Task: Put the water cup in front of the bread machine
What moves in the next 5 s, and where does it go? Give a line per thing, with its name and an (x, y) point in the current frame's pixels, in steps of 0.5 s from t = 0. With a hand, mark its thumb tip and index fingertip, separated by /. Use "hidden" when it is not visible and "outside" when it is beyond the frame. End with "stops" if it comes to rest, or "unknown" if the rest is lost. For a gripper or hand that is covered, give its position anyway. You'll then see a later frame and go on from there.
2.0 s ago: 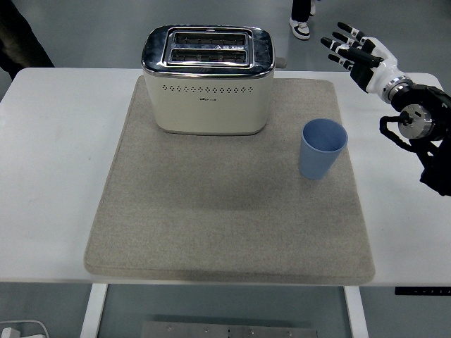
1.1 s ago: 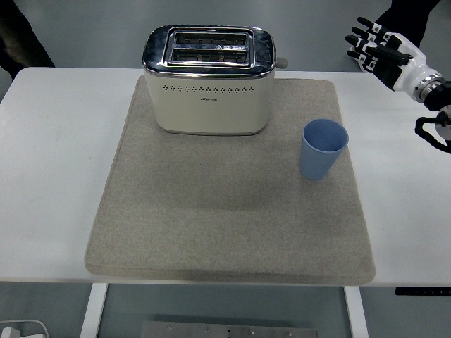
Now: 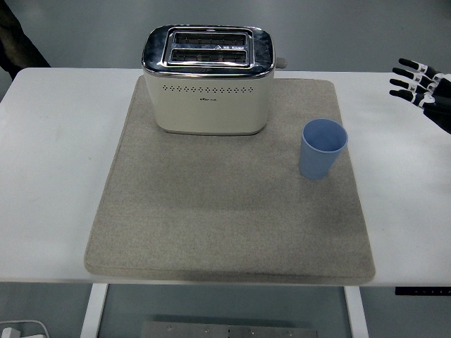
blue plastic cup: (322, 148) (322, 148) (322, 148) (322, 148) (322, 148) (319, 148) (313, 149) (311, 148) (307, 148) (302, 150) (303, 147)
black and white robot hand: (409, 89)/(400, 61) (412, 107)/(402, 73) (401, 126)/(396, 86) (378, 147)/(376, 100) (353, 158)/(353, 110) (330, 163)/(332, 115) (313, 164)/(316, 116) (306, 161)/(311, 114) (302, 160)/(306, 113) (301, 162)/(302, 121) (302, 158)/(303, 118)

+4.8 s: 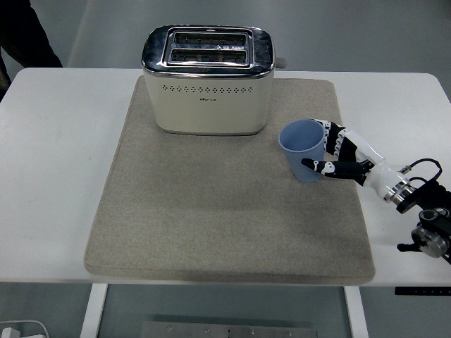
blue plastic cup: (303, 149) (303, 144) (275, 137) (240, 135) (207, 136) (198, 135) (204, 135) (207, 136) (209, 138) (212, 140) (217, 144)
black and white robot hand: (302, 161)/(303, 120) (301, 154)/(303, 115) (274, 148)/(276, 107) (238, 146)/(241, 104) (204, 147)/(207, 104) (194, 145)/(197, 104) (197, 145)/(202, 104) (200, 146)/(205, 106) (202, 147)/(209, 106) (202, 148)/(216, 101) (199, 147)/(213, 98)

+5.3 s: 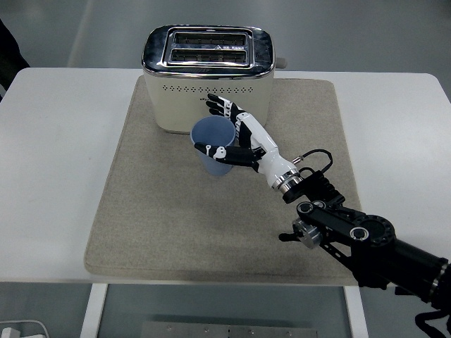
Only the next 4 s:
black and white robot hand: (195, 145)/(208, 95) (194, 141)/(206, 90) (206, 124)/(218, 74) (242, 102)/(254, 54) (269, 91)/(282, 43) (282, 87)/(295, 40) (306, 84)/(321, 47) (317, 67)/(332, 48) (314, 58)/(327, 44)
human hand: outside outside outside outside outside outside outside (34, 34)/(37, 37) (23, 68)/(18, 75)

